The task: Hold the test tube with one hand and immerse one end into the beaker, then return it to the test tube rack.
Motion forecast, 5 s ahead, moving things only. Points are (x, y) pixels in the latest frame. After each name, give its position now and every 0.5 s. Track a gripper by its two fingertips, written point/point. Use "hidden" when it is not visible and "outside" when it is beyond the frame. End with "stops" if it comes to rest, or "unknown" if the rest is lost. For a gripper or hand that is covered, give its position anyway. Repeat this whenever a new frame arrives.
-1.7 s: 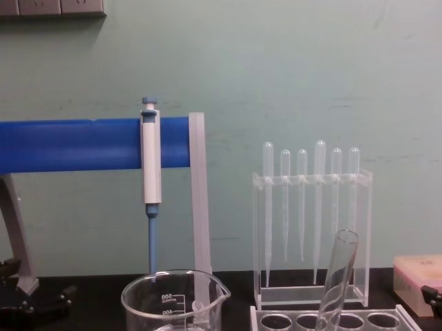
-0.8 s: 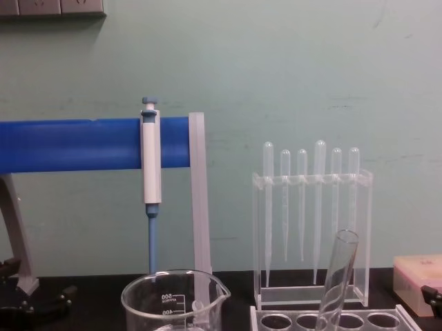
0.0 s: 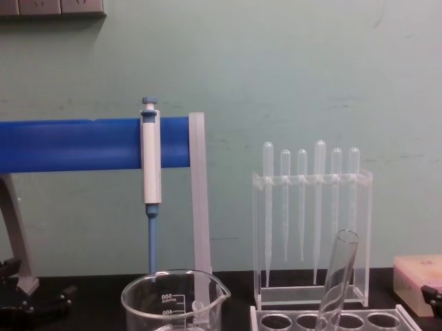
glass test tube: (328, 318) (328, 318) (328, 318) (328, 318) (328, 318) (328, 318) (328, 318) (328, 318) (328, 317) (329, 315) (328, 295)
robot's right gripper: (428, 293)/outside (435, 263)/outside outside outside (363, 321)/(379, 267) (323, 307)/(341, 256) (319, 306)/(334, 254) (318, 305)/(334, 255) (321, 291)/(329, 264) (326, 283)/(330, 270) (327, 263)/(331, 251)

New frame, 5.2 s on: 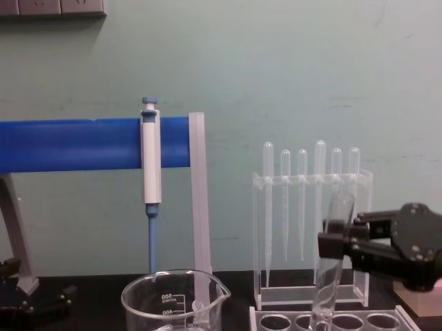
glass test tube: (328, 281) (332, 230) (311, 185) (250, 157) (193, 174) (181, 229) (179, 267) (183, 283) (188, 291) stops
robot's right gripper: (324, 246)/(328, 234) (327, 187)/(331, 178) (307, 138)/(312, 133) (246, 110)/(251, 105) (187, 127)/(193, 122) (173, 181)/(179, 174) (169, 224)/(175, 216) (172, 243)/(178, 233) (178, 251)/(183, 241) stops

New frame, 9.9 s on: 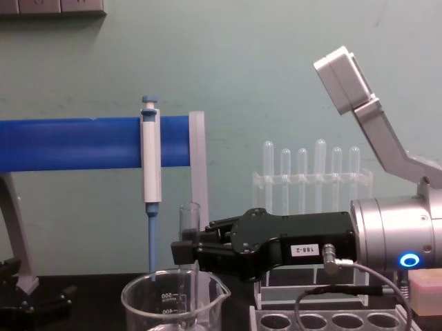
glass test tube: (189, 291) (189, 291) (189, 291) (189, 291) (189, 291) (189, 291) (189, 291) (179, 279) (171, 257) (191, 205) (270, 185)
robot's right gripper: (178, 252)/(184, 241) (178, 252)/(184, 241) (178, 252)/(184, 241) (178, 252)/(184, 241) (178, 252)/(184, 241) (178, 252)/(184, 241) (178, 252)/(184, 241) (169, 250)/(174, 239) (160, 215)/(166, 205) (178, 159)/(183, 150) (236, 117)/(240, 110)

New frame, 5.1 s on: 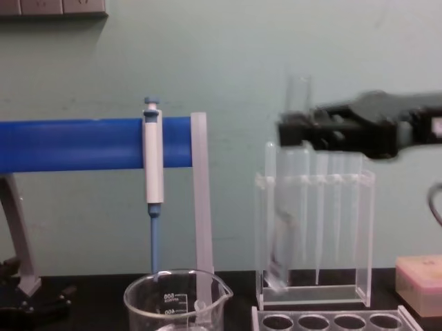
glass test tube: (289, 183) (292, 187) (286, 189) (309, 193) (334, 205) (334, 220) (334, 235) (333, 253) (332, 266) (329, 268) (328, 273)
robot's right gripper: (284, 138)/(287, 130) (287, 141)/(290, 133) (281, 142)/(284, 134) (303, 147)/(306, 140) (329, 158)/(332, 150) (332, 176)/(335, 168) (331, 192)/(334, 183) (327, 209)/(330, 200) (327, 227)/(330, 218) (323, 225)/(326, 215) (323, 233)/(326, 223)

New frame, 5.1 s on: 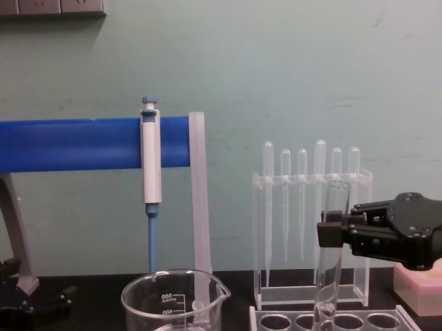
glass test tube: (329, 275) (332, 288) (331, 299) (330, 306) (329, 311) (327, 316) stops
robot's right gripper: (323, 234)/(326, 225) (327, 248)/(330, 238) (327, 262)/(330, 252) (326, 268)/(329, 257) (322, 274)/(329, 251) (322, 228)/(334, 187) (352, 185)/(380, 159) (410, 230)/outside (415, 244)/outside stops

